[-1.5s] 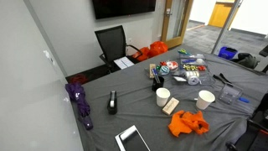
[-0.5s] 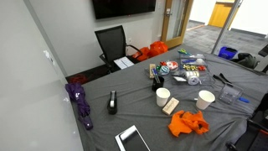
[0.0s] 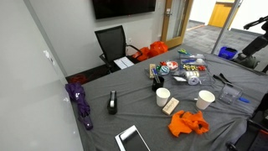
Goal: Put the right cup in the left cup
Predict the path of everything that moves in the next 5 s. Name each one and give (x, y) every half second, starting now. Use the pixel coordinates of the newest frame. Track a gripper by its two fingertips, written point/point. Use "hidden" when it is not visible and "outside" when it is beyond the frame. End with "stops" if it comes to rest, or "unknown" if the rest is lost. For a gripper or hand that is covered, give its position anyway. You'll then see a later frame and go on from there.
gripper: (245, 55)/(237, 60) (235, 64)/(226, 70) (230, 72)/(221, 77) (230, 71)/(221, 76) (227, 77)/(218, 82) (220, 86)/(211, 91) (214, 91)/(204, 97) (208, 94)/(198, 99) (206, 96)/(197, 101) (203, 97)/(199, 100) (200, 98)/(200, 98)

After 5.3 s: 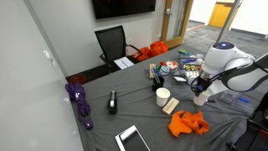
white paper cup: (202, 96) (194, 91) (191, 90) (186, 89) (180, 87) (174, 86) (165, 88) (164, 87) (168, 88) (168, 90) (165, 92)
gripper: (197, 95)/(196, 95) (190, 90)/(189, 90) (185, 87)/(185, 87) (185, 87)/(184, 87) (178, 85)/(178, 85) (167, 83)/(167, 83) (159, 85)/(158, 85) (158, 84)/(158, 84) (161, 86)/(161, 86) (162, 88)/(161, 88) (160, 88)/(160, 88)

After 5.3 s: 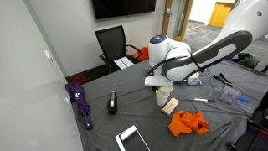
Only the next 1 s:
gripper: (159, 89)/(158, 89) (157, 91)/(157, 91) (159, 89)/(151, 88)

